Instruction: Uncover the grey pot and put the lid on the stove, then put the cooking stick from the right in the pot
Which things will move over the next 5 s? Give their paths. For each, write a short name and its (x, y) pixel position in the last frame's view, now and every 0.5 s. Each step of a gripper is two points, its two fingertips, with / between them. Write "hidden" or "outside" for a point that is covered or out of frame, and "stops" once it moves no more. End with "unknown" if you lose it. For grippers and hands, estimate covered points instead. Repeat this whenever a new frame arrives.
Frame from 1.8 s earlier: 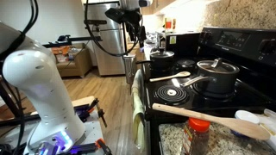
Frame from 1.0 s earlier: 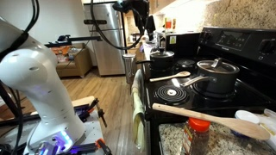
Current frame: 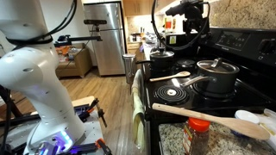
glass pot lid: (218, 66) (218, 66) (218, 66) (218, 66) (218, 66) (218, 66) (218, 66) (217, 66) (210, 67) (206, 63) (198, 54)
gripper: (201, 43)/(190, 41) (205, 45)/(193, 42) (214, 44)/(199, 43) (222, 53)/(203, 50) (224, 61)/(205, 58) (224, 62)/(210, 60) (220, 62)/(216, 62) (220, 62)/(216, 61) (213, 62)/(210, 61) (209, 60)/(205, 59) (202, 49)/(199, 48)

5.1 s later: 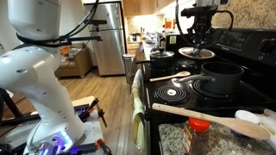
glass pot lid: (197, 53) (182, 64) (178, 75) (178, 80) (180, 83) (179, 85) stops
gripper: (200, 48)/(196, 48) (184, 61)/(182, 60) (180, 73)/(177, 72) (180, 77)/(178, 75) (183, 79)/(181, 78) (181, 81)/(179, 80) (180, 81)/(174, 76) (181, 65)/(172, 61) (190, 50)/(181, 45) (193, 50)/(187, 43) (187, 53)/(183, 44)

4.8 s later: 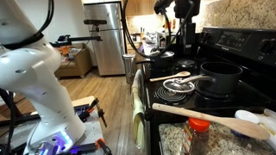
large wooden cooking stick: (216, 120) (216, 120) (216, 120) (216, 120) (216, 120) (216, 120) (216, 120) (217, 118) (218, 114) (223, 83) (223, 54)
gripper: (187, 53)/(183, 45) (187, 53)/(183, 45) (187, 61)/(189, 52) (178, 80)/(186, 71) (177, 93)/(187, 81) (170, 105)/(179, 91) (167, 111)/(172, 96) (167, 116)/(169, 105) (167, 115)/(168, 110) (174, 94)/(174, 89) (171, 63)/(171, 60)

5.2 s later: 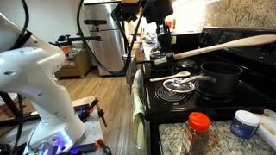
large wooden cooking stick: (222, 46) (210, 41) (206, 42) (200, 45) (198, 51) (201, 59) (206, 64) (207, 69) (211, 72) stops
gripper: (171, 63)/(171, 61) (173, 52)/(172, 51) (184, 46)/(180, 46) (182, 48)/(178, 48) (181, 47)/(177, 47) (190, 54)/(185, 54) (197, 60)/(192, 59) (197, 63)/(192, 63) (201, 62)/(193, 62) (208, 56)/(191, 56) (215, 36)/(196, 38)

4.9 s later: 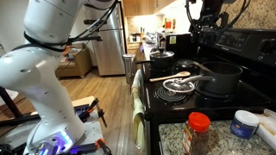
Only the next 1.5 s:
gripper: (213, 41)/(194, 42) (207, 36)/(189, 38) (194, 34)/(181, 36) (167, 40)/(161, 38)

